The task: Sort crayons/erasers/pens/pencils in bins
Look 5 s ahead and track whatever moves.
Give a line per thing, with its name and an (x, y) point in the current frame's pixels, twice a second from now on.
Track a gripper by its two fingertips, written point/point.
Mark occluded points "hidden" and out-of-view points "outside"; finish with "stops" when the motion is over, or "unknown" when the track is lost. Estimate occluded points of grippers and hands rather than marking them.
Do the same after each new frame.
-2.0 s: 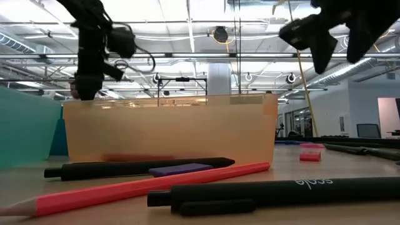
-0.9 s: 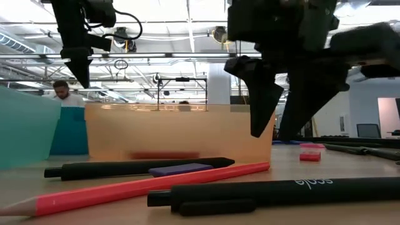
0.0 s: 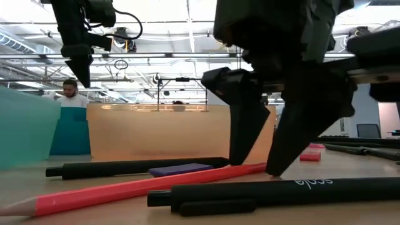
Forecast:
red pencil: (132, 190) (137, 194) (169, 201) (188, 204) (186, 203) (177, 202) (169, 201) (196, 119) (224, 38) (234, 3) (231, 3)
black pen with white logo: (275, 194) (275, 194) (277, 200) (278, 204) stops
robot's left gripper: (88, 86)/(88, 87) (90, 87)/(89, 87) (90, 86)/(89, 87) (89, 84)/(89, 84) (88, 74)/(89, 73) (91, 73)/(91, 72) (104, 67)/(107, 65) (114, 45)/(117, 41) (147, 15)/(150, 4) outside outside
robot's right gripper: (273, 164)/(242, 158) (278, 174)/(277, 174) (280, 126)/(266, 127) (301, 151)/(257, 146) (290, 209)/(265, 200) outside outside (293, 85)/(290, 86) (235, 21)/(235, 22) outside outside

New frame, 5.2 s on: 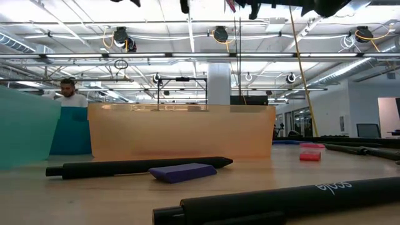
translucent orange bin: (181, 132) (181, 132) (181, 132) (181, 132) (181, 132) (181, 132) (181, 132) (181, 132) (182, 130) (190, 120) (207, 103)
robot's left gripper: outside (198, 8)/(199, 7) (107, 108)/(107, 109) (106, 120)/(106, 123) (103, 98)/(104, 101) (111, 88)/(114, 89) (127, 80)/(132, 75) (148, 73)/(154, 65) (119, 71)/(126, 65) (116, 67)/(123, 60) (117, 66)/(123, 59)
robot's right gripper: outside outside/(218, 3) (228, 64)/(232, 68) (197, 111)/(208, 115) (198, 142)/(210, 144) (214, 151)/(219, 151) (202, 101)/(204, 102) (192, 78)/(194, 79) (170, 115)/(181, 117) (181, 143)/(191, 144) (179, 124)/(187, 126)

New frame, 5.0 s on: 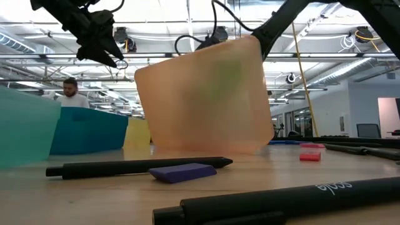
translucent orange bin: (208, 102) (204, 121) (208, 130) (218, 131) (257, 133) (256, 133) (260, 132) stops
black pen: (139, 167) (139, 167) (143, 167) (152, 167) stops
red eraser: (310, 156) (310, 156) (310, 156) (310, 156) (350, 156) stops
red crayon: hidden hidden hidden (181, 154) (269, 153) hidden hidden hidden hidden hidden hidden
robot's left gripper: (117, 66)/(123, 59) (117, 66)/(124, 58) (121, 62)/(127, 55) (122, 61)/(128, 54) (122, 61)/(128, 54) (121, 61)/(128, 55) (120, 61)/(127, 56) (125, 54)/(132, 48) stops
robot's right gripper: (179, 125)/(187, 127) (171, 97)/(179, 103) (179, 90)/(178, 103) (284, 116)/(277, 126) (263, 113)/(262, 113) (227, 127)/(235, 129) (221, 127)/(229, 130) (228, 145)/(235, 144) (231, 147)/(233, 147) (224, 130)/(226, 130) (223, 79)/(223, 80)

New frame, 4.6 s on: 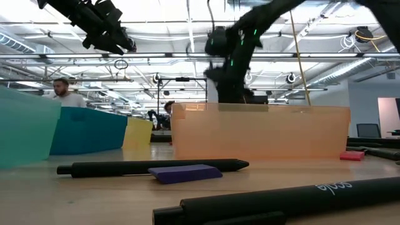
robot's left gripper: (124, 53)/(132, 49) (124, 53)/(132, 49) (124, 53)/(132, 49) (124, 53)/(132, 49) (125, 53)/(132, 48) (125, 53)/(132, 48) (125, 53)/(132, 48) (125, 53)/(132, 48) (130, 50)/(136, 44) (136, 42)/(139, 32) (139, 50)/(144, 39)
robot's right gripper: (219, 111)/(220, 111) (233, 102)/(233, 103) (229, 113)/(229, 114) (242, 114)/(250, 114) (251, 147)/(259, 145) (253, 148)/(256, 148) (241, 125)/(242, 125) (230, 79)/(230, 80) (235, 131)/(232, 130) (216, 100)/(214, 99) (219, 139)/(217, 138)

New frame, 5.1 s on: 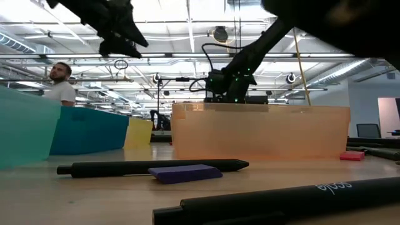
robot's left gripper: (142, 56)/(148, 46) (159, 62)/(166, 51) (159, 62)/(166, 51) (157, 82)/(167, 74) (178, 114)/(191, 110) (178, 138)/(193, 137) (181, 138)/(195, 138) (175, 144)/(190, 145) (174, 143)/(189, 143) (176, 145)/(181, 144) (182, 142)/(186, 141)
robot's right gripper: (219, 144)/(217, 143) (221, 147)/(220, 146) (220, 126)/(220, 126) (241, 84)/(240, 84) (273, 109)/(264, 111) (268, 61)/(261, 65) stops

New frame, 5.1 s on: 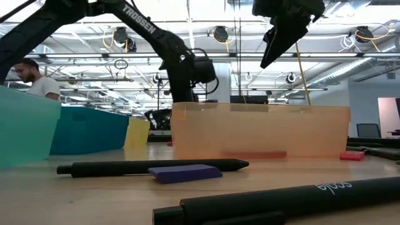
red eraser: (352, 156) (352, 156) (352, 156) (352, 156) (352, 156) (352, 156) (357, 156) (368, 158) (376, 159) stops
robot's left gripper: (187, 138)/(192, 137) (191, 136)/(202, 133) (198, 154)/(206, 154) (198, 148)/(200, 148) (210, 84)/(212, 83) (235, 83)/(238, 82) (224, 114)/(230, 110) (170, 88)/(175, 84) (145, 91)/(152, 86) (142, 67)/(149, 61) (127, 54)/(131, 49)
robot's right gripper: (266, 61)/(262, 66) (264, 63)/(261, 67) (267, 63)/(264, 68) (267, 64)/(263, 68) (272, 51)/(267, 54) (264, 91)/(260, 91) (261, 116)/(255, 116) (263, 111)/(255, 112) (262, 151)/(255, 150) (255, 136)/(253, 136) (230, 56)/(229, 56)

